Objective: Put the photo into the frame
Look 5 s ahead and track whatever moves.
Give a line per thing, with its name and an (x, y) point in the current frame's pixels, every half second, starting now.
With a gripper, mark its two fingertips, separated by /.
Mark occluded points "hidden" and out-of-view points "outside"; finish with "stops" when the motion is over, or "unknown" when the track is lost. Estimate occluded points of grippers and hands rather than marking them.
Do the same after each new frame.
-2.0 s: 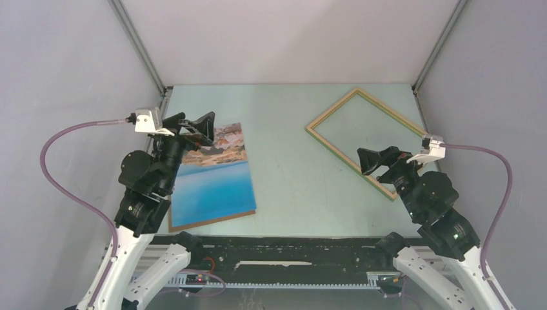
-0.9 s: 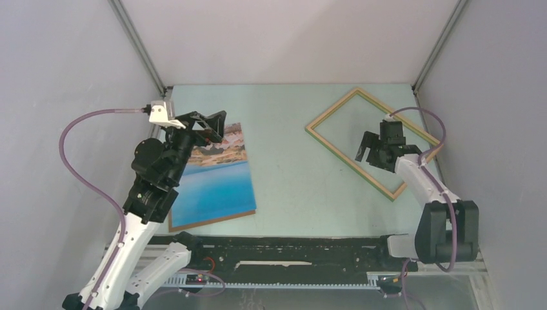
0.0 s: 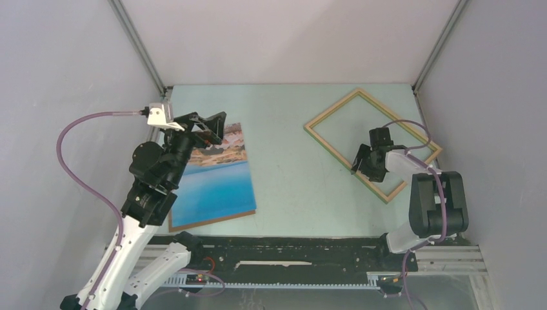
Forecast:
wooden picture frame: (373, 141) (361, 147) (342, 151) (338, 152) (338, 152) (335, 153) stops
robot's left gripper: (198, 111)/(223, 111) (197, 112)/(223, 111) (197, 112)/(222, 111) (203, 113)/(227, 111) (223, 131)/(247, 133) (216, 151)/(240, 152) (200, 161)/(215, 145) (200, 169)/(209, 149) (200, 171)/(208, 151) stops
robot's right gripper: (353, 173)/(368, 179) (333, 175)/(347, 183) (304, 172)/(314, 182) (319, 178)/(334, 182) (317, 196)/(331, 198) (292, 183)/(304, 186) (268, 147)/(281, 150) (244, 135)/(253, 141) (242, 134)/(249, 140) (239, 131)/(245, 136) (238, 131)/(244, 136)

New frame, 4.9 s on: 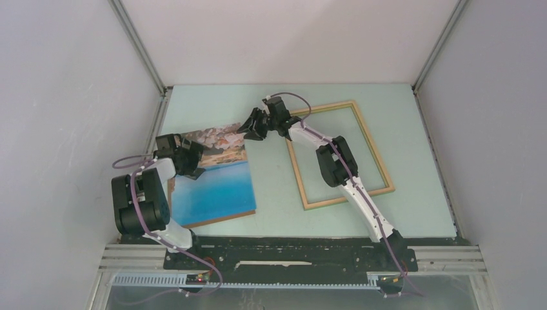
robot's left gripper: (204, 169)/(210, 150) (204, 169)/(210, 150) (204, 169)/(210, 150) (189, 166)/(198, 148) (160, 167)/(172, 148) (170, 169)/(181, 151) (175, 164)/(187, 146) (176, 168)/(189, 150) (172, 171)/(185, 153) (173, 170)/(186, 152) (177, 168)/(190, 151)
robot's right gripper: (239, 131)/(244, 136) (240, 133)/(245, 137) (239, 131)/(244, 135) (237, 127)/(242, 132) (242, 135)/(248, 140) (246, 136)/(251, 140) (247, 136)/(252, 141) (249, 136)/(256, 142) stops

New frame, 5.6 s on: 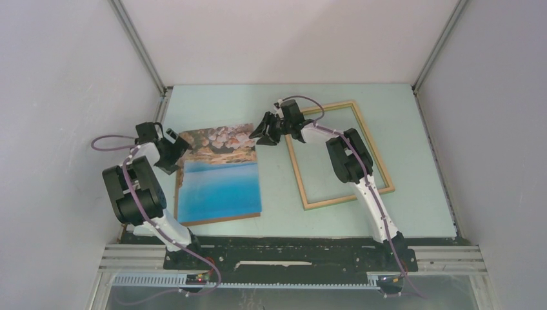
clear plastic sheet: (219, 173) (219, 173) (219, 173) (219, 173) (219, 173) (219, 173) (219, 173) (226, 171) (259, 170) (304, 166) (320, 157)
robot's left gripper: (180, 166)/(192, 149) (183, 164)/(195, 147) (184, 163)/(195, 146) (186, 162)/(198, 145) (187, 162)/(199, 145) (188, 162)/(199, 145) (191, 161)/(202, 144) (192, 147)/(207, 132) (206, 130)/(219, 118) (223, 132)/(235, 122) (251, 160)/(264, 149)
robot's right gripper: (251, 137)/(257, 142) (248, 127)/(254, 133) (250, 119)/(256, 126) (249, 114)/(254, 121) (249, 111)/(253, 117) (248, 115)/(251, 119) (245, 124)/(247, 126) (248, 127)/(248, 127) (284, 130)/(284, 130) (321, 143)/(321, 143) (323, 134)/(324, 135)

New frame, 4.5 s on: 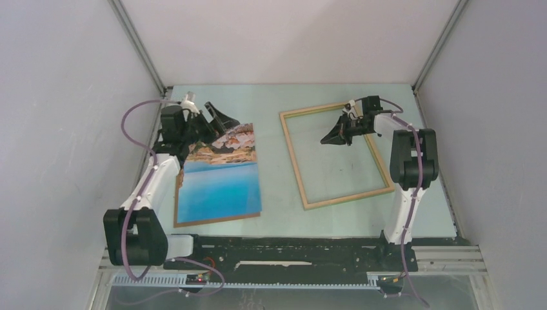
wooden picture frame: (333, 153) (333, 153) (333, 153) (333, 153) (333, 153) (333, 153) (333, 153) (333, 153) (332, 155) (325, 160) (318, 166)
clear plastic sheet: (308, 165) (321, 157) (327, 157) (327, 157) (327, 157) (328, 155) (331, 151) (338, 145) (340, 143) (333, 145) (322, 146)
robot's left gripper: (226, 133)/(238, 123) (252, 163)/(264, 152) (253, 169)/(265, 157) (253, 168)/(265, 156) (253, 166)/(265, 153) (246, 152)/(260, 143) (257, 164)/(273, 156) (288, 163)/(299, 159) (291, 164)/(298, 163) (279, 168)/(281, 168) (260, 170)/(277, 169)
robot's right gripper: (321, 142)/(321, 142) (323, 133)/(324, 134) (325, 144)/(330, 153) (320, 179)/(324, 185) (317, 173)/(318, 176) (321, 168)/(321, 168) (352, 155)/(352, 155) (376, 143)/(376, 143) (380, 144)/(380, 144) (362, 152)/(362, 152) (349, 148)/(349, 148)

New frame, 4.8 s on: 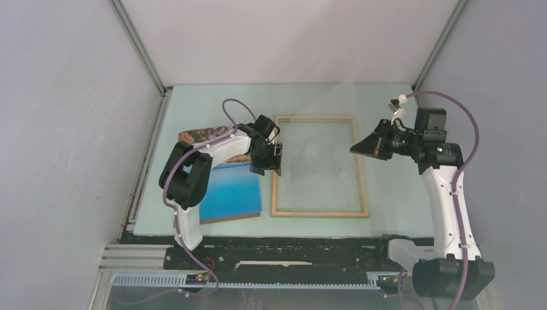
clear plastic sheet: (323, 146) (319, 146) (315, 146) (314, 146) (310, 146) (310, 146) (310, 146) (310, 149) (310, 151) (310, 154) (310, 156)
robot's left gripper: (264, 174)/(280, 174) (246, 157)/(264, 153) (257, 164)/(268, 160) (264, 169)/(274, 166) (266, 171)/(273, 168) stops
robot's right gripper: (352, 148)/(352, 148) (343, 147)/(343, 147) (338, 144)/(338, 144) (337, 140)/(337, 140) (332, 140)/(332, 140) (332, 139)/(332, 139) (331, 139)/(331, 139) (333, 139)/(333, 139) (332, 143)/(332, 143) (331, 147)/(331, 147) (333, 150)/(333, 150)

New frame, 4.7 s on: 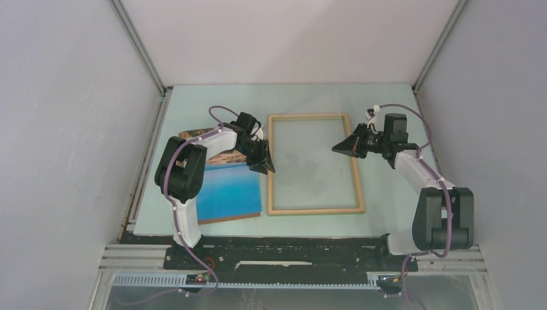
robot's right gripper: (332, 148)/(332, 148) (332, 156)/(332, 156) (335, 164)/(337, 166) (337, 161)/(353, 169) (343, 162)/(362, 169) (342, 172)/(355, 177) (339, 171)/(352, 177) (343, 171)/(355, 177) (340, 168)/(350, 175) (336, 159)/(342, 166) (348, 169)/(358, 177)

